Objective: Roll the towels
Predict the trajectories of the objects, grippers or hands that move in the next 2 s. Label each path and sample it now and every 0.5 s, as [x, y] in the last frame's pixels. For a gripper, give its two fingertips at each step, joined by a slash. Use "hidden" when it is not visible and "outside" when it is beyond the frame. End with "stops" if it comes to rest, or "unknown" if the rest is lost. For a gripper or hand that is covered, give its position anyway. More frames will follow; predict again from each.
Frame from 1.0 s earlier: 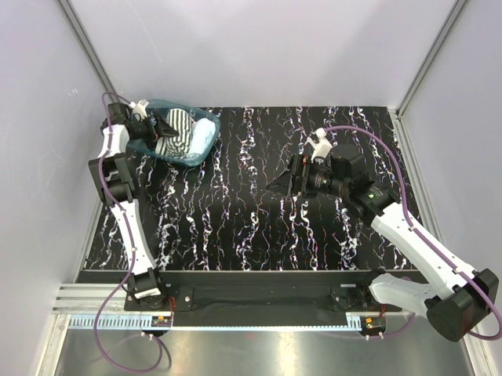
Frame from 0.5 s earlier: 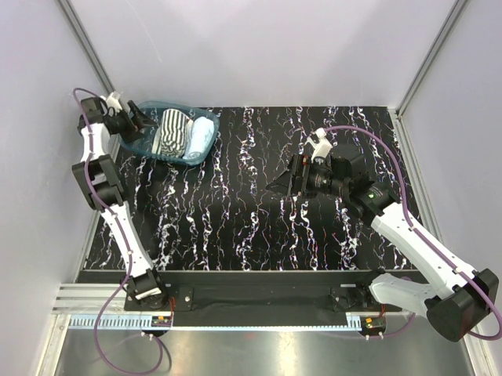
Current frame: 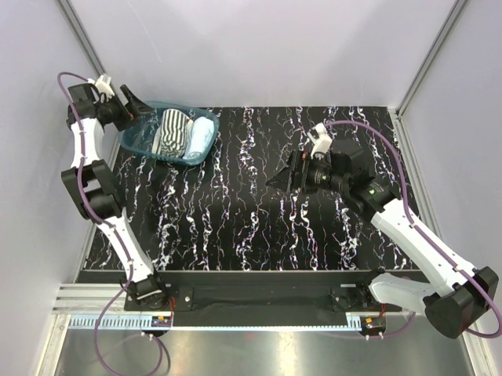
robot's left gripper: [138, 120]/[152, 109] [128, 137]/[154, 132] [127, 192]/[154, 186] [138, 192]/[163, 186] [156, 184]/[181, 184]
robot's right gripper: [267, 183]/[284, 183] [269, 183]/[286, 182] [276, 188]/[292, 186] [278, 192]/[294, 190] [276, 192]/[294, 191]

